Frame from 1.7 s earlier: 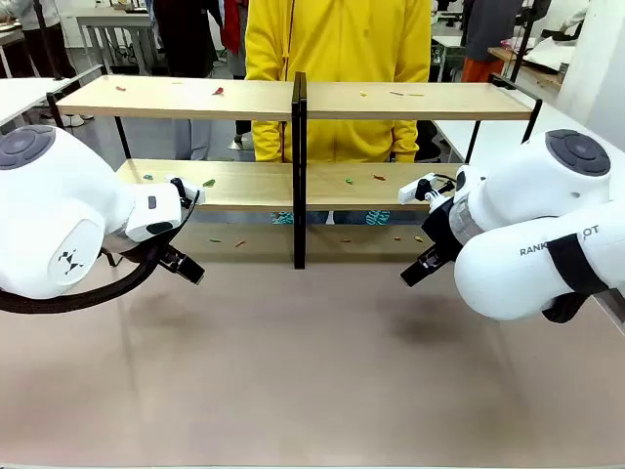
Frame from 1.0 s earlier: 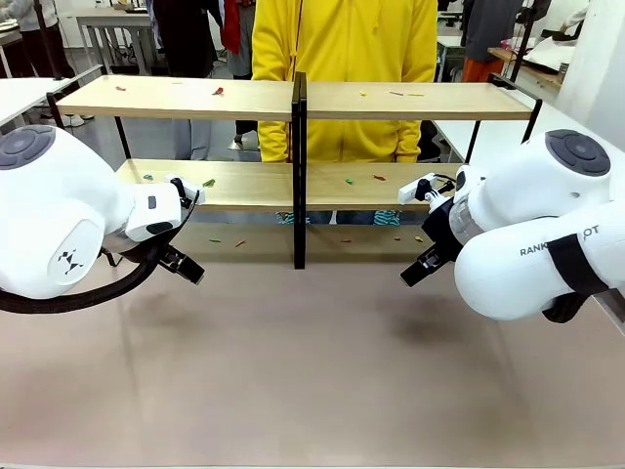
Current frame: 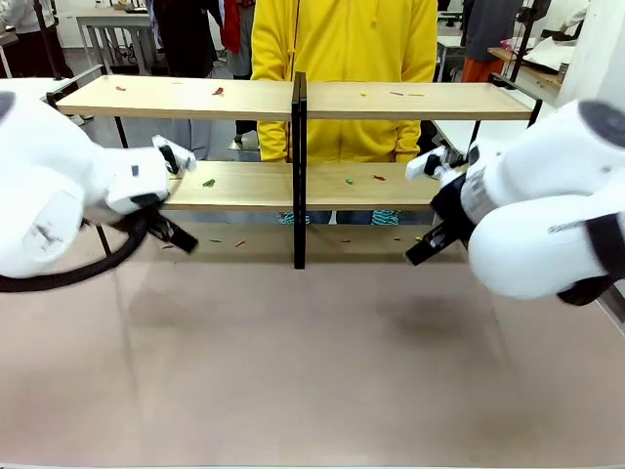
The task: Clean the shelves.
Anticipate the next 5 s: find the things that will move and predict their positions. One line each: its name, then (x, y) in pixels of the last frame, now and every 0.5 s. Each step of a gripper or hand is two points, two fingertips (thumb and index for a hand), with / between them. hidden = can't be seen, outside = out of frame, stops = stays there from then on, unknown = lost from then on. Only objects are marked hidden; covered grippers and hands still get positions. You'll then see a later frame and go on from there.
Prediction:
turquoise microfiber duster: (386, 217) (384, 217) (382, 207) (377, 156) (373, 105) (368, 54) (367, 13) (387, 9) (406, 15) (412, 29) (411, 30)
human hand on the right: (395, 198)/(401, 206) (394, 198)/(400, 206) (391, 189)/(396, 196) (384, 140)/(386, 147) (378, 91)/(376, 98) (371, 42)/(366, 48) (370, 2)/(363, 8) (393, 9)/(377, 13) (409, 29)/(382, 33) (410, 45)/(388, 47) (410, 43)/(389, 45)
robot's left gripper: (195, 245)/(161, 222) (106, 106)/(61, 81) (90, 90)/(42, 73) (121, 110)/(63, 103) (139, 112)/(75, 101) (143, 114)/(78, 102) (142, 114)/(77, 102) (146, 121)/(82, 109) stops
robot's right gripper: (441, 232)/(408, 254) (509, 139)/(467, 162) (514, 142)/(462, 160) (511, 145)/(458, 161) (508, 151)/(455, 167) (505, 153)/(452, 166) (481, 155)/(421, 168) (501, 112)/(434, 126) (502, 105)/(435, 119) stops

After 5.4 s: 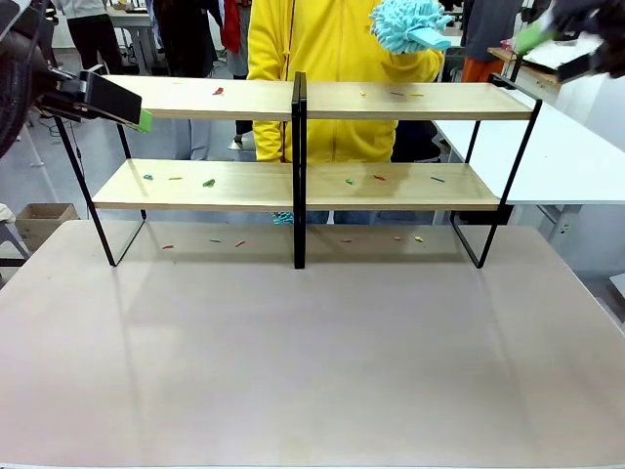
turquoise microfiber duster: (411, 24) (416, 24) (416, 24) (416, 26) (418, 27) (424, 24) (455, 24) (474, 24) hidden (618, 8) (618, 8)
turquoise microfiber duster: (286, 217) (286, 217) (286, 217) (286, 217) (287, 217) (290, 217) (299, 217) (305, 217) hidden hidden (336, 182)
human hand on the left: (279, 198)/(273, 205) (279, 198)/(273, 205) (279, 198)/(273, 205) (280, 198)/(274, 205) (281, 198)/(276, 205) (284, 199)/(278, 206) (291, 204)/(284, 212) (292, 209)/(285, 217) (285, 217)/(277, 224) (295, 219)/(286, 227) (327, 158)/(322, 169)
human hand on the right: (411, 39)/(391, 41) (414, 38)/(394, 40) (415, 39)/(394, 41) (415, 39)/(394, 41) (417, 41)/(396, 43) (416, 57)/(397, 60) (411, 147)/(402, 154) (405, 205)/(404, 215) (397, 216)/(404, 224) (389, 210)/(395, 218) (347, 173)/(347, 186)
robot's right gripper: (556, 74)/(521, 38) (542, 68)/(522, 8) (460, 62)/(444, 2) (433, 65)/(415, 7) (431, 59)/(418, 18) (423, 45)/(419, 32) (427, 43)/(424, 36) outside outside outside outside

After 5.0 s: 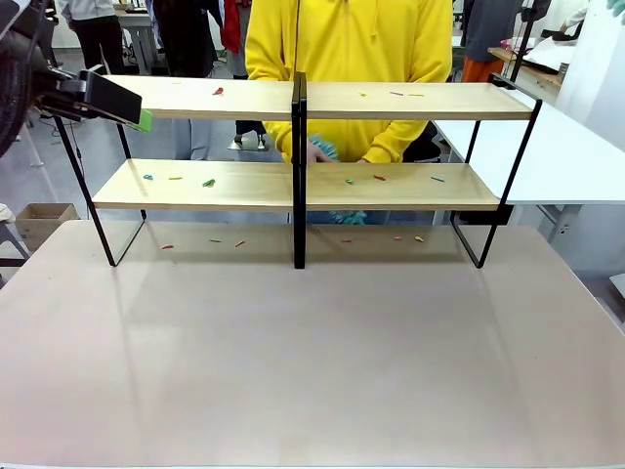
turquoise microfiber duster: (618, 8) (615, 9) (611, 12) (605, 15) (600, 18) (592, 21) (549, 30) (487, 48) (441, 65) (408, 77) (399, 81)
turquoise microfiber duster: (336, 182) (348, 131) (329, 100) (288, 82) (248, 64) (200, 52) (137, 43) (94, 51) (85, 45) (108, 42) (209, 116)
thin yellow scrap: (177, 83) (177, 83) (177, 83) (177, 83) (177, 83) (171, 83) hidden hidden hidden (91, 320) (91, 320)
folded red scrap: (218, 92) (218, 92) (218, 92) (218, 92) (218, 92) (191, 90) hidden hidden hidden (123, 307) (123, 307)
human hand on the left: (327, 158)/(322, 169) (321, 117)/(318, 129) (302, 84)/(297, 95) (275, 57)/(265, 65) (248, 30)/(233, 35) (202, 15)/(185, 16) outside (44, 34)/(31, 39) outside outside (203, 145)/(195, 156)
human hand on the right: (347, 173)/(347, 186) (356, 144)/(346, 167) (365, 148)/(353, 171) (376, 172)/(365, 189) (386, 197)/(378, 208) (389, 207)/(382, 216) (386, 207)/(380, 216) (380, 207)/(375, 215) (374, 205)/(370, 213) (370, 205)/(366, 212) (366, 207)/(363, 215)
robot's right gripper: outside outside outside outside outside outside outside (506, 95)/(501, 92) (465, 119)/(461, 119) (443, 111)/(435, 110) (429, 111)/(422, 110)

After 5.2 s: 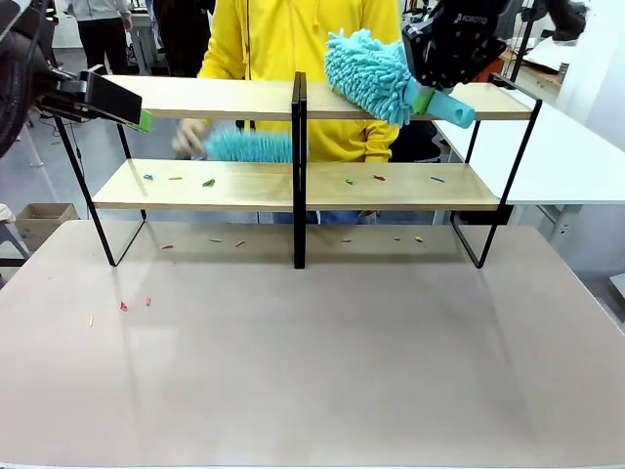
turquoise microfiber duster: (395, 82) (441, 77) (513, 70) (547, 59) (526, 41) (572, 31) hidden hidden hidden (607, 10) (551, 192)
turquoise microfiber duster: (249, 146) hidden hidden (266, 213) (305, 155) (314, 139) (359, 143) (410, 149) (450, 154) (453, 151) (396, 179)
small green scrap: (349, 182) (349, 182) (349, 182) (349, 182) (349, 182) (349, 182) (390, 181) (421, 180) hidden (526, 267) hidden
small red scrap: (379, 178) (379, 178) (379, 178) (379, 178) (379, 178) (379, 178) hidden hidden hidden (535, 273) hidden
thin teal scrap: (437, 179) (437, 179) (437, 179) (437, 179) (437, 179) (437, 179) (437, 179) (447, 181) hidden (498, 259) hidden
human hand on the left: (203, 145)/(195, 156) (251, 215)/(245, 223) (251, 215)/(244, 223) (253, 197)/(245, 205) (277, 141)/(268, 149) (308, 107)/(299, 117) (355, 100)/(346, 112) (403, 102)/(395, 114) (434, 116)/(427, 126) (424, 118)/(417, 128) (356, 142)/(348, 153)
human hand on the right: (365, 208)/(361, 216) (363, 216)/(370, 224) (371, 216)/(376, 224) (371, 210)/(375, 217) (370, 202)/(374, 210) (377, 201)/(381, 208) (391, 199)/(395, 207) (403, 197)/(406, 206) (409, 198)/(412, 207) (412, 200)/(414, 208) (413, 204)/(412, 213)
robot's right gripper: (426, 111)/(419, 110) (471, 100)/(463, 100) (537, 98)/(528, 97) (587, 86)/(577, 86) (555, 59)/(548, 55) outside outside outside outside outside outside

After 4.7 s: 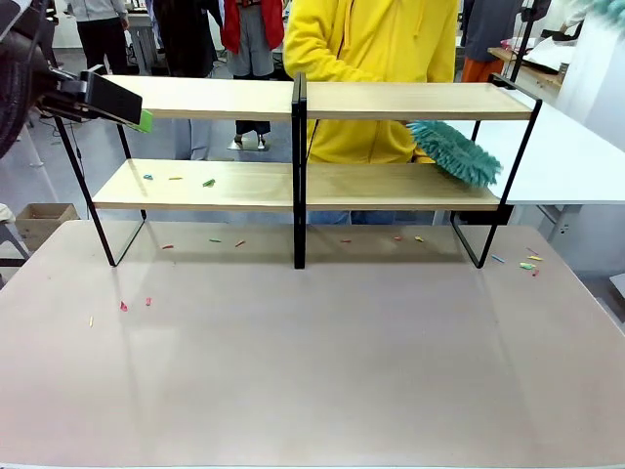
turquoise microfiber duster: (607, 10) (513, 313) (469, 360) (380, 319) (307, 289) (290, 296) (278, 279) (303, 294) (329, 310) (322, 307) (295, 291)
turquoise microfiber duster: (445, 148) (363, 200) hidden hidden hidden (270, 168) (247, 92) (232, 115) (216, 137) (190, 149) (156, 153)
small blue scrap: (147, 177) (147, 177) (147, 177) (147, 177) (147, 177) (147, 177) (147, 177) (147, 177) (147, 177) (140, 189) (128, 210)
thin yellow scrap: (176, 178) (176, 178) (176, 178) (176, 178) (176, 178) (176, 178) (176, 178) (176, 178) (176, 178) (162, 196) (140, 226)
human hand on the left: (413, 115)/(405, 125) (318, 160)/(311, 171) (281, 197)/(274, 206) (279, 207)/(273, 215) (274, 201)/(268, 209) (254, 125)/(247, 135) (233, 50)/(224, 60) (233, 70)/(222, 78) (233, 90)/(220, 96) (222, 102)/(209, 109) (205, 109)/(192, 117)
human hand on the right: (413, 200)/(414, 209) (412, 207)/(410, 215) (390, 215)/(385, 224) outside outside outside outside outside (393, 207)/(388, 215) outside outside
robot's right gripper: outside outside (622, 395)/(623, 403) (388, 326)/(382, 328) (360, 321)/(354, 322) (333, 326)/(327, 328) (293, 302)/(287, 303) (286, 303)/(279, 303) (327, 327)/(320, 326) (386, 354)/(379, 353) (334, 335)/(328, 334)

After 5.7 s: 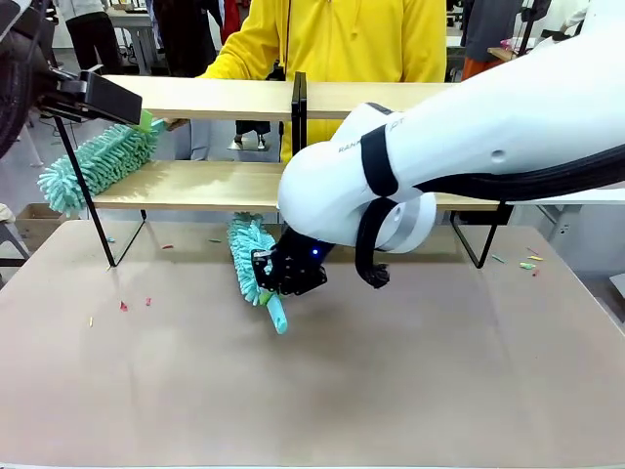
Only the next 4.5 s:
turquoise microfiber duster: (256, 269) (252, 262) (244, 259) (219, 263) (206, 264) (193, 265) (197, 286) (200, 281) (240, 280) (307, 298)
turquoise microfiber duster: (109, 160) (153, 146) (254, 166) hidden hidden hidden (353, 191) (334, 201) (343, 210) (380, 214)
small red scrap: (148, 302) (148, 302) (148, 302) (148, 302) (148, 302) (148, 302) hidden (135, 320) stops
folded red scrap: (123, 307) (123, 307) (123, 307) (123, 307) (123, 307) (123, 307) (121, 315) (119, 322) stops
thin red scrap: (167, 247) (167, 247) (167, 247) (167, 247) (164, 248) (154, 253) (123, 294) (109, 318) stops
thin green scrap: (215, 240) (215, 240) (215, 240) hidden hidden hidden hidden (125, 310) stops
human hand on the left: (181, 119)/(167, 129) (211, 122)/(196, 130) (263, 149)/(244, 152) (262, 191)/(253, 200) outside outside (330, 143)/(322, 152) (328, 154)/(320, 165) (344, 162)/(335, 171) (371, 161)/(363, 167)
human hand on the right: outside outside outside outside (391, 216)/(397, 224) (401, 212)/(406, 220) (409, 205)/(411, 213) (421, 201)/(421, 210) outside outside
robot's right gripper: (268, 303)/(262, 302) (259, 298)/(253, 296) (250, 293)/(244, 291) (232, 298)/(226, 297) (222, 296)/(216, 294) (211, 295)/(205, 294) (238, 303)/(232, 303) (251, 295)/(246, 295) (310, 288)/(308, 287) (394, 312)/(394, 312)

